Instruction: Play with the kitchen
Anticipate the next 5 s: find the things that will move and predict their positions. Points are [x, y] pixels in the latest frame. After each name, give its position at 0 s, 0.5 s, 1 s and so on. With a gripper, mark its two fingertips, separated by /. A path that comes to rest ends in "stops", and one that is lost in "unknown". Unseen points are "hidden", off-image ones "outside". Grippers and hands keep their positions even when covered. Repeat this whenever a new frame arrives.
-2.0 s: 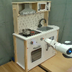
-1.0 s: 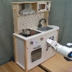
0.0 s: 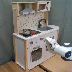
gripper: [44, 40]/[46, 46] [42, 40]/[43, 46] [41, 40]/[41, 46] [41, 41]/[41, 47] [40, 42]/[40, 48] [37, 43]/[38, 49] [37, 44]/[37, 49] [39, 43]/[39, 49] [38, 43]/[38, 49] [38, 45]/[38, 47] [39, 47]/[39, 47]

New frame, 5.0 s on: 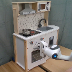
white toy oven door with window: [37, 55] [38, 56] [39, 57] [40, 58] [40, 59] [40, 59] [40, 58] [39, 58] [38, 57] [38, 56] [38, 56]
gripper: [39, 47]/[39, 47] [40, 48]/[40, 48] [41, 49]/[41, 49] [41, 50]/[41, 50] [42, 50]/[42, 50] [43, 49]/[43, 52] [44, 49]/[44, 55] [47, 50]/[47, 55] [48, 46]/[47, 52] [46, 43]/[45, 49] [43, 42]/[42, 47]

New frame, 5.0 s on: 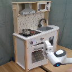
gripper: [43, 42]/[42, 47] [41, 42]/[40, 47] [39, 42]/[38, 47] [41, 37]/[39, 43] [43, 34]/[41, 40] [43, 33]/[42, 39] [44, 31]/[44, 37] [44, 29]/[45, 35] [44, 27]/[46, 33] [44, 26]/[46, 31] [43, 25]/[46, 30]

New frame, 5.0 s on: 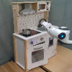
gripper: [43, 25]/[46, 30] [43, 24]/[46, 29] [42, 24]/[47, 28] [42, 24]/[47, 27] [42, 25]/[47, 28] [42, 27]/[48, 28] [42, 28]/[48, 29] [42, 30]/[49, 31] [43, 32]/[49, 32] [43, 34]/[49, 33] [44, 36]/[50, 35]

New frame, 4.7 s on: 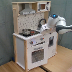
white toy oven door with window: [38, 56] [38, 56] [38, 56] [38, 56] [38, 56] [38, 56] [38, 56] [38, 56] [38, 57] [39, 57] [40, 58]
gripper: [44, 35]/[50, 34] [44, 37]/[50, 35] [44, 39]/[49, 37] [43, 40]/[49, 37] [46, 39]/[46, 39] [45, 40]/[45, 40] [44, 41]/[44, 41] [44, 42]/[44, 42] [44, 44]/[44, 44] [44, 46]/[44, 46] [44, 47]/[44, 47]

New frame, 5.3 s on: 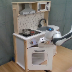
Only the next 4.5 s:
white toy oven door with window: [40, 59] [40, 60] [40, 61] [40, 62] [40, 63] stops
gripper: [45, 49]/[45, 49] [46, 51]/[46, 51] [47, 53]/[47, 53] [47, 55]/[47, 55] [46, 56]/[46, 56] [43, 55]/[50, 57] [43, 52]/[50, 54] [43, 49]/[50, 52] [44, 47]/[51, 50] [46, 45]/[53, 48]

